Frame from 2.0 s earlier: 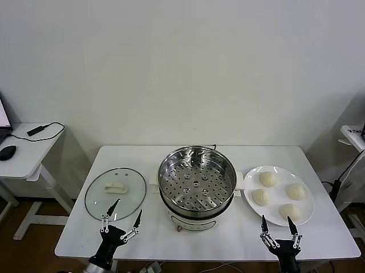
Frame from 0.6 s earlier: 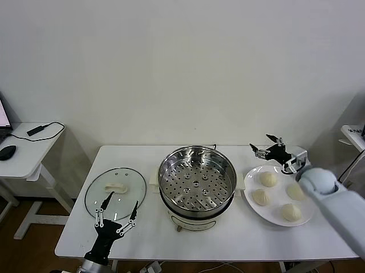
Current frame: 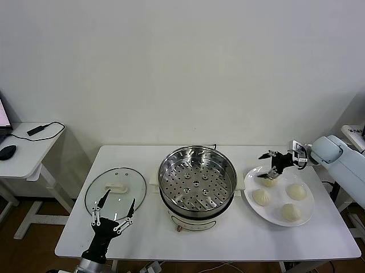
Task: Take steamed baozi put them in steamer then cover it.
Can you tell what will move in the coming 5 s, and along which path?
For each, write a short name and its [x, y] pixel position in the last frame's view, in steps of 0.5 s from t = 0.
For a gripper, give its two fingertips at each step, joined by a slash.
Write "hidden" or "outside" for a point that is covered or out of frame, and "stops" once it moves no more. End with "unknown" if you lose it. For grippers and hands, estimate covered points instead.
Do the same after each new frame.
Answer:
white baozi: [268, 179] [268, 179] [268, 179] [268, 179] [269, 178] [259, 154] [218, 146] [198, 158] [194, 165] stops
robot's left gripper: [108, 190]/[134, 199] [106, 191]/[132, 200] [107, 192]/[132, 200] [106, 191]/[132, 200] [106, 190]/[132, 199] [107, 189]/[133, 197] [103, 188]/[130, 196] [101, 187]/[128, 195] [99, 186]/[127, 194] [101, 185]/[128, 193] [103, 184]/[130, 192]
robot's right gripper: [264, 161]/[264, 180] [273, 167]/[277, 185] [271, 169]/[276, 186] [268, 171]/[274, 187] [269, 171]/[274, 184] [252, 144]/[262, 157] [207, 139]/[222, 148] [191, 159]/[207, 162] [187, 166]/[206, 168] [200, 152]/[221, 159] [250, 149]/[263, 166]

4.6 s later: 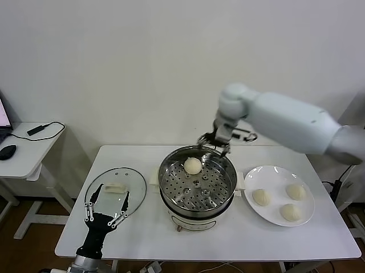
white baozi: [261, 197] [261, 197] [261, 197] [261, 197] [262, 196] [262, 186] [244, 166] [207, 163] [185, 173] [179, 180] [176, 185]
robot's right gripper: [209, 146]/[230, 155] [255, 154]/[267, 173] [264, 177]/[272, 196] [263, 185]/[270, 204] [262, 189]/[268, 204] [266, 181]/[271, 195] [244, 151]/[252, 166] [202, 156]/[210, 170] [183, 168]/[190, 182] [177, 175]/[184, 190] [180, 170]/[189, 189]

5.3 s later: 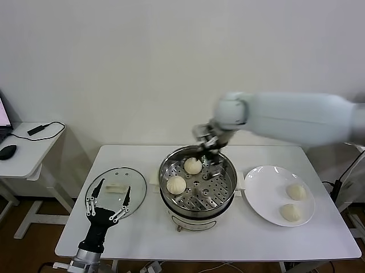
white baozi: [291, 212] [291, 212] [291, 212] [291, 212] [289, 208] [284, 197] [242, 163] [210, 179] [204, 194] [206, 200] [205, 200]
robot's right gripper: [208, 157]/[218, 177] [270, 168]/[279, 190] [292, 193]/[300, 214] [292, 201]/[300, 221] [289, 203]/[295, 220] [281, 186]/[288, 202] [234, 156]/[250, 169] [203, 177]/[222, 181] [197, 193]/[216, 192] [198, 201]/[219, 198] [196, 192]/[219, 189]

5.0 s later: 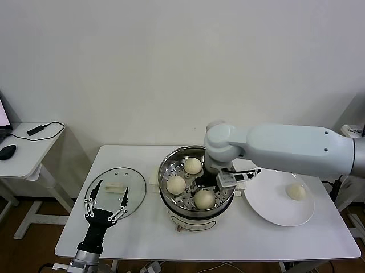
white baozi: [296, 192] [296, 192] [296, 192] [296, 192] [296, 192] [296, 192] [294, 186] [279, 167] [239, 164] [217, 169] [215, 175]
robot's right gripper: [196, 192]/[219, 189] [231, 151]/[252, 165] [292, 154]/[302, 174] [302, 171]/[308, 190] [299, 181]/[304, 200] [297, 184]/[301, 200] [299, 180]/[302, 194] [275, 154]/[280, 168] [233, 152]/[239, 166] [216, 163]/[223, 177] [217, 168]/[223, 182]

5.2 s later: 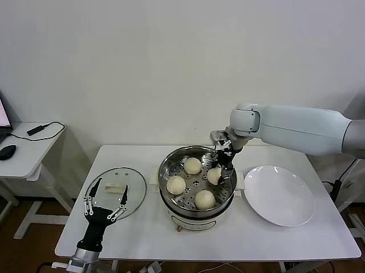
robot's left gripper: [99, 179]/[127, 186] [99, 179]/[126, 186] [101, 174]/[128, 182] [103, 169]/[130, 179] [101, 170]/[125, 182] [104, 183]/[117, 196] [106, 184]/[113, 197] [110, 179]/[115, 191] [113, 175]/[117, 187] [114, 173]/[118, 185] [115, 171]/[118, 183]
robot's right gripper: [217, 168]/[223, 183] [215, 166]/[223, 185] [199, 143]/[202, 165] [225, 84]/[207, 101] [283, 110]/[258, 115] [304, 158]/[279, 157] [305, 177]/[280, 175] [304, 183]/[279, 181] [304, 185]/[279, 183] stops

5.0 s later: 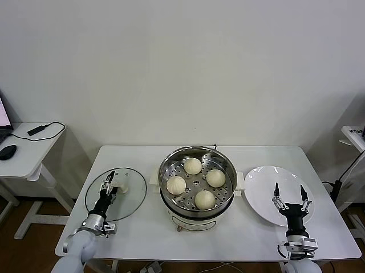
glass lid with cream handle: [116, 194] [116, 194] [113, 192] [102, 183] [112, 163] [148, 156] [179, 168] [190, 171] [200, 175] stops
robot's left gripper: [115, 171]/[118, 183] [115, 174]/[117, 181] [115, 178]/[115, 180] [99, 165]/[100, 167] [108, 141]/[110, 143] [145, 133]/[147, 136] [178, 144]/[178, 146] [193, 150]/[193, 152] [199, 150]/[199, 152] [201, 151]/[201, 154] [199, 153]/[198, 155]

